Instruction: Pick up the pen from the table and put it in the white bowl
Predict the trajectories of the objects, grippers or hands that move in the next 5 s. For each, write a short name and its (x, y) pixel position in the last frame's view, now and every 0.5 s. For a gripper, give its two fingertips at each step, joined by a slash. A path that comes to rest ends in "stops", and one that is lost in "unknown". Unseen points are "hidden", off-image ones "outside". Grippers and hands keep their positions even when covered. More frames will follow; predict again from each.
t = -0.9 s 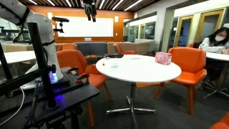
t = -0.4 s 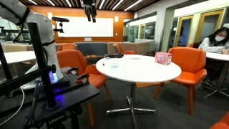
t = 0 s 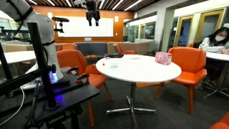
gripper: (98, 26)/(91, 26) (104, 34)/(96, 34) (104, 41)/(96, 42) (105, 47)/(97, 47) (105, 47)/(97, 47) (106, 53)/(99, 53) (109, 58)/(101, 59) (107, 60)/(100, 61) (106, 62)/(99, 63) (105, 63)/(102, 63) (103, 61)/(102, 61)

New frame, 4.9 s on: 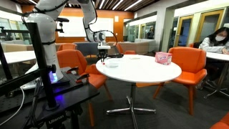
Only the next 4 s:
white pen with red cap: (103, 62) (104, 57) (106, 54) (110, 55) (112, 55) (114, 57) (114, 59) (114, 62) (114, 62)
gripper: (103, 62)/(102, 62) (104, 56)/(102, 56) (107, 54)/(105, 54) (110, 53)/(109, 53) (113, 54)/(111, 54) (114, 55)/(112, 55) (114, 55)/(111, 55) (116, 53)/(110, 53) (115, 50)/(108, 50)

